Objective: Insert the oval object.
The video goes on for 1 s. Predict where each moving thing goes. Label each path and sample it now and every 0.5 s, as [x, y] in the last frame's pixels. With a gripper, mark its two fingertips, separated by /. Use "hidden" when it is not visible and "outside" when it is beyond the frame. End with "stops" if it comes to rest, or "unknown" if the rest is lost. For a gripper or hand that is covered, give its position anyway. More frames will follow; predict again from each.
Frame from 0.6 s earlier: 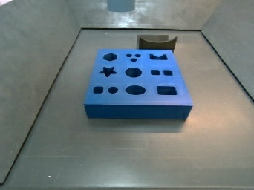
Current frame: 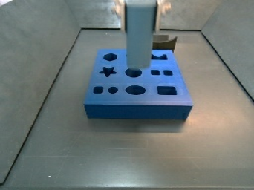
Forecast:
gray-blue oval peg: [140, 34] [142, 61] [139, 70]
robot gripper: [123, 32]/[156, 32] [129, 60]/[156, 60] [126, 68]/[152, 69]

